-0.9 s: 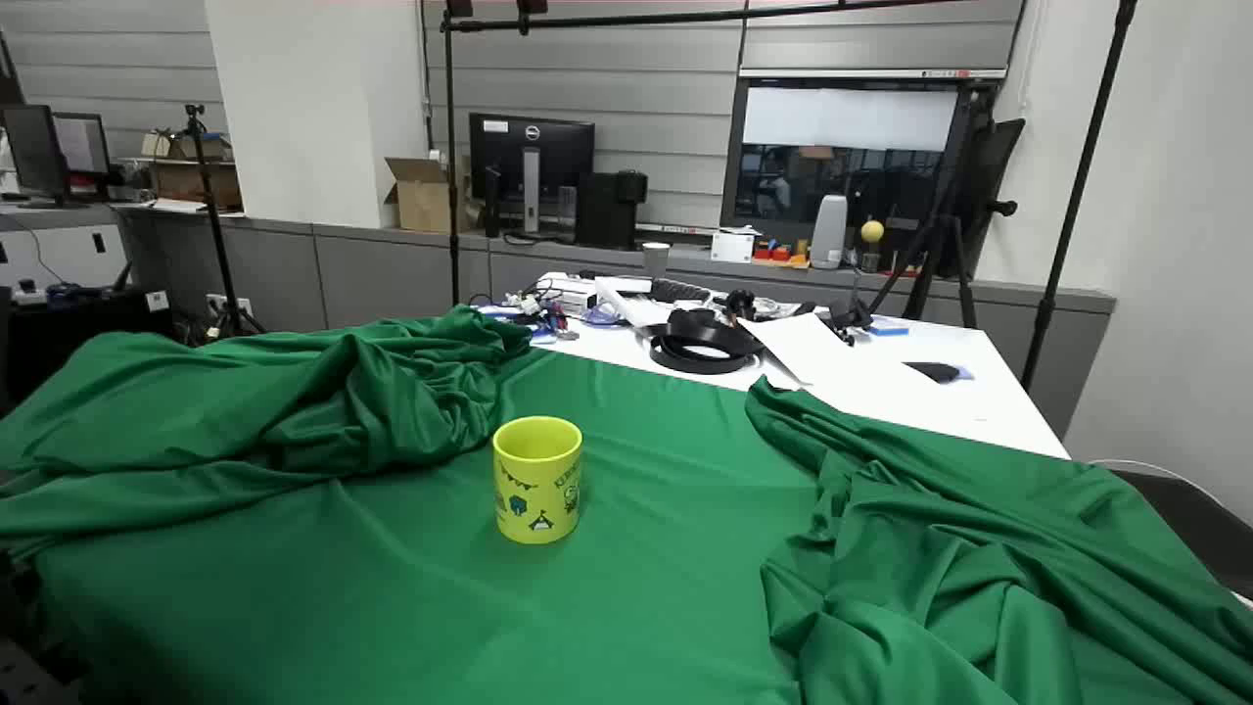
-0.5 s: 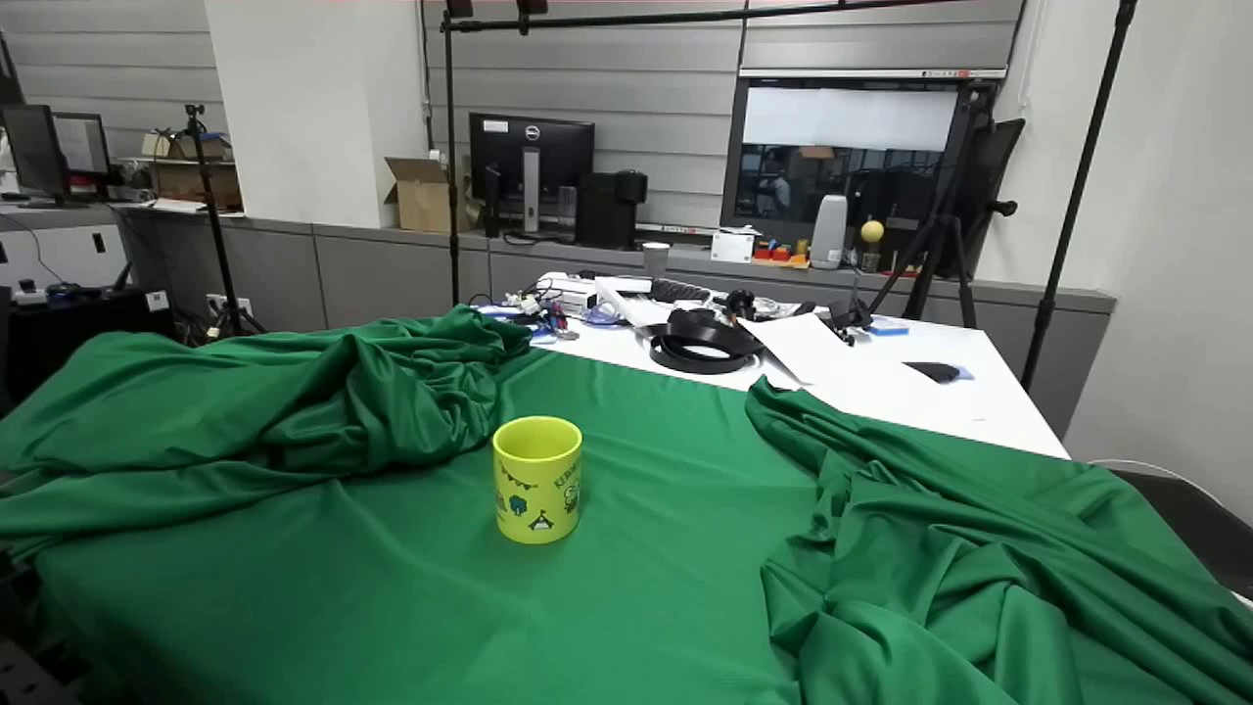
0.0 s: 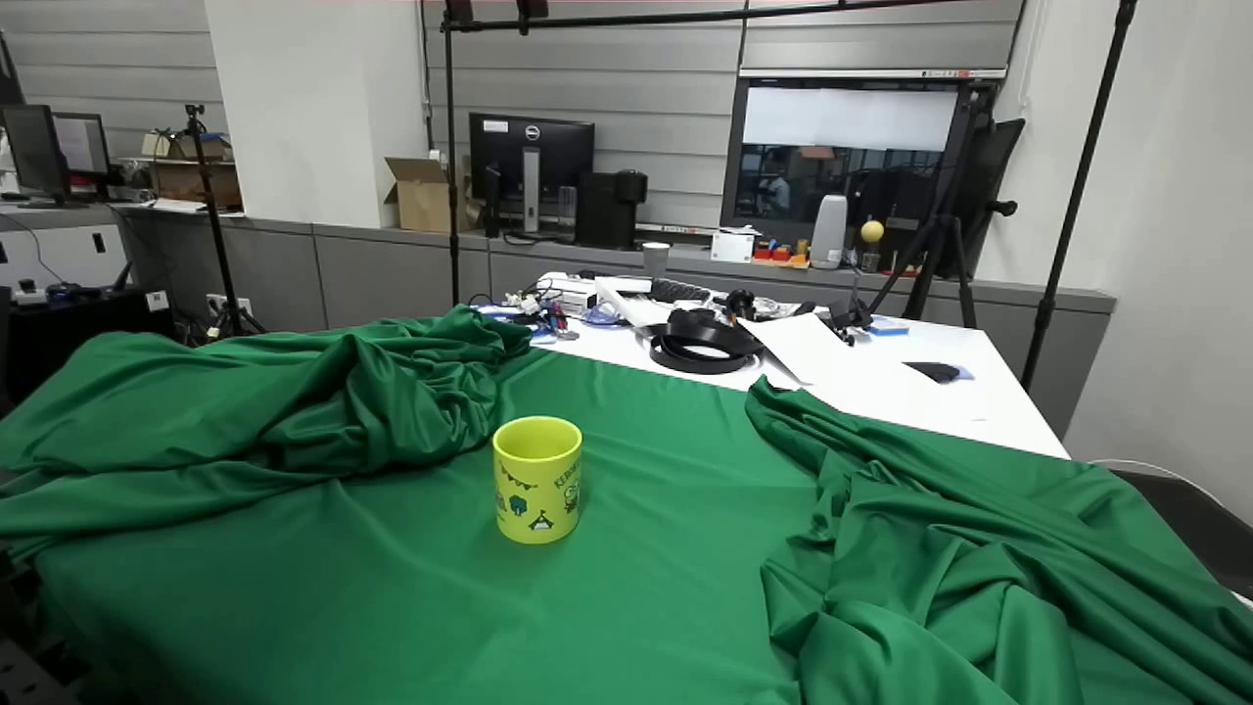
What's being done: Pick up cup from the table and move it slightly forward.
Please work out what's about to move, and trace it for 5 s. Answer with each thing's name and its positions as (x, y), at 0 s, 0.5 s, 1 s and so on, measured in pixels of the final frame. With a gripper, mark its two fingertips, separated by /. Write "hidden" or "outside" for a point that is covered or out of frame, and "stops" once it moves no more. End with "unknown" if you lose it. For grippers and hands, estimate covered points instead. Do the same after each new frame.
yellow patterned cup: (536, 480) (536, 480) (536, 480) (536, 480) (536, 480) (536, 480) (542, 477) (549, 473) (555, 465) (565, 424) (554, 405)
black robot gripper: outside (489, 137)/(562, 141) (485, 220)/(550, 234) (480, 309)/(537, 334) (474, 329)/(531, 356) (483, 386)/(542, 415) (499, 403)/(540, 425) (515, 418)/(538, 431) (530, 426)/(538, 432) (540, 389)/(546, 394) (529, 373)/(535, 377)

